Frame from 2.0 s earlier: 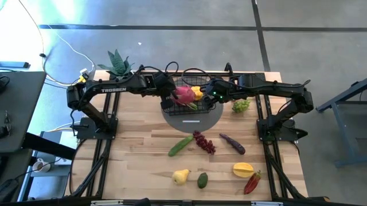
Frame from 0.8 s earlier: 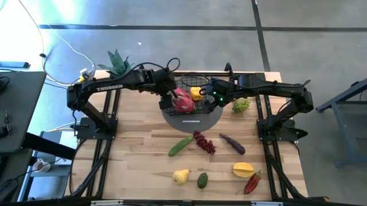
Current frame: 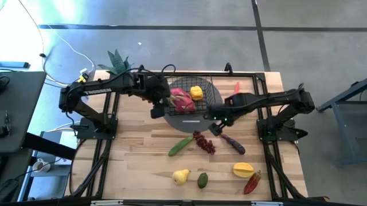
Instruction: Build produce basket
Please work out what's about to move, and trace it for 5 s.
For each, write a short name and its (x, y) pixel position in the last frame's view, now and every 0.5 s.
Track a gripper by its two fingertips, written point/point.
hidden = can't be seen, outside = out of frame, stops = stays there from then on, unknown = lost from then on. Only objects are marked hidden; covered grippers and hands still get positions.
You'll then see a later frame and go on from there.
yellow starfruit: (243, 170) (243, 170) (243, 170) (243, 170) (243, 170) (243, 170) (243, 170) (243, 170) (240, 171) (226, 167) (212, 146)
robot's left gripper: (165, 98)/(166, 107) (161, 115)/(162, 123) (160, 122)/(161, 130) (160, 125)/(160, 134) stops
robot's right gripper: (216, 131)/(227, 122) (227, 143)/(238, 133) (236, 145)/(246, 133) (241, 167)/(247, 154) (248, 177)/(250, 162) (244, 177)/(246, 163) (244, 175)/(246, 162) (241, 176)/(244, 164) (238, 179)/(241, 170) (224, 178)/(228, 170) (205, 156)/(209, 149)

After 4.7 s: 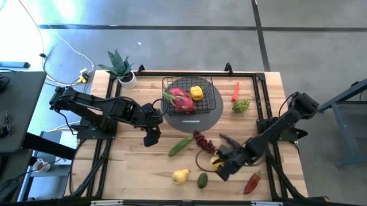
yellow starfruit: (220, 164) (207, 134) (198, 107) (200, 94) (199, 96) (199, 98) (199, 100) (200, 100) (202, 104) stops
robot's left gripper: (159, 124)/(161, 133) (159, 124)/(161, 133) (160, 122)/(162, 130) (160, 117)/(163, 125) (160, 114)/(163, 122) (160, 110)/(164, 118) (160, 110)/(163, 118) (160, 109)/(164, 117) (159, 105)/(164, 112) (161, 109)/(165, 116) (167, 108)/(171, 115)
robot's right gripper: (216, 171)/(220, 164) (199, 143)/(204, 136) (195, 110)/(201, 103) (199, 99)/(204, 93) (197, 104)/(203, 97) (197, 105)/(203, 97) (197, 108)/(202, 100) (197, 106)/(203, 98) (198, 101)/(206, 92) (195, 94)/(204, 85) (201, 92)/(210, 82)

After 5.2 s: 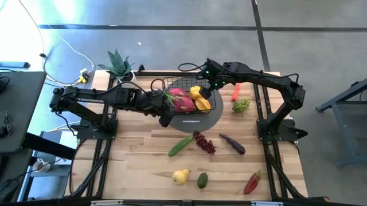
robot's left gripper: (169, 110)/(174, 116) (175, 123)/(179, 129) (178, 137)/(180, 143) (181, 151)/(183, 158) (179, 159)/(181, 166) (164, 165)/(167, 174) (154, 172)/(157, 181) (152, 174)/(155, 182) (152, 173)/(156, 181) (151, 171)/(156, 178) (145, 165)/(151, 171)
robot's right gripper: (202, 92)/(211, 83) (206, 93)/(216, 84) (210, 107)/(221, 99) (210, 113)/(221, 105) (210, 116)/(221, 107) (209, 128)/(219, 118) (204, 142)/(212, 129) (201, 162)/(203, 146) (198, 171)/(193, 155) (191, 175)/(185, 159) (187, 185)/(179, 169)

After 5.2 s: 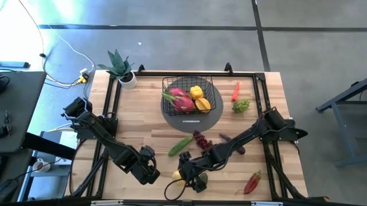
yellow pear: (181, 177) (181, 177) (181, 177) (181, 176) (181, 171) (181, 165) (183, 150) (187, 131) (192, 110) (194, 101) (197, 92)
robot's left gripper: (145, 165)/(151, 171) (145, 165)/(151, 171) (145, 166)/(152, 172) (145, 166)/(152, 172) (145, 166)/(152, 172) (147, 164)/(153, 170) (154, 152)/(160, 159) (163, 138)/(167, 145) (164, 122)/(169, 130) (164, 110)/(169, 117) (163, 101)/(168, 108)
robot's right gripper: (186, 187)/(178, 171) (185, 186)/(178, 171) (182, 187)/(176, 172) (181, 186)/(175, 171) (180, 182)/(176, 171) (180, 175)/(177, 164) (182, 158)/(182, 147) (186, 138)/(187, 127) (192, 114)/(195, 104) (198, 96)/(200, 86) (197, 89)/(199, 79)

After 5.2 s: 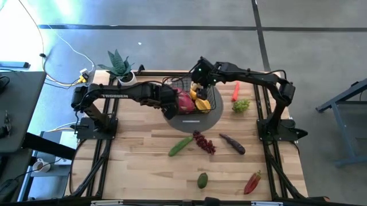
robot's left gripper: (162, 99)/(168, 105) (161, 98)/(168, 104) (161, 98)/(167, 104) (161, 96)/(166, 102) (156, 95)/(161, 102) (151, 106)/(154, 114) (151, 112)/(154, 120) stops
robot's right gripper: (195, 91)/(197, 82) (194, 89)/(197, 80) (195, 87)/(199, 74) (200, 89)/(206, 77) (197, 105)/(204, 94) (197, 123)/(206, 112) (200, 144)/(209, 132) (214, 153)/(225, 141) (225, 156)/(235, 144) (235, 151)/(244, 140) (233, 152)/(242, 142)

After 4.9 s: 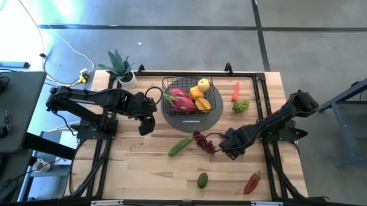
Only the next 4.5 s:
purple eggplant: (234, 144) (234, 144) (231, 144) (221, 140) (209, 124) (205, 101) (204, 89) (201, 90) (198, 92) (197, 98)
robot's left gripper: (152, 112)/(154, 121) (151, 112)/(154, 121) (152, 112)/(154, 121) (152, 112)/(154, 121) (151, 110)/(154, 118) (151, 105)/(155, 113) (150, 101)/(155, 108) (149, 99)/(154, 105) stops
robot's right gripper: (234, 151)/(243, 141) (234, 152)/(242, 145) (233, 153)/(236, 150) (222, 150)/(226, 149) (208, 132)/(210, 131) (203, 106)/(205, 104) (202, 91)/(205, 89) (197, 96)/(200, 93) (200, 98)/(202, 95) (200, 103)/(203, 99)

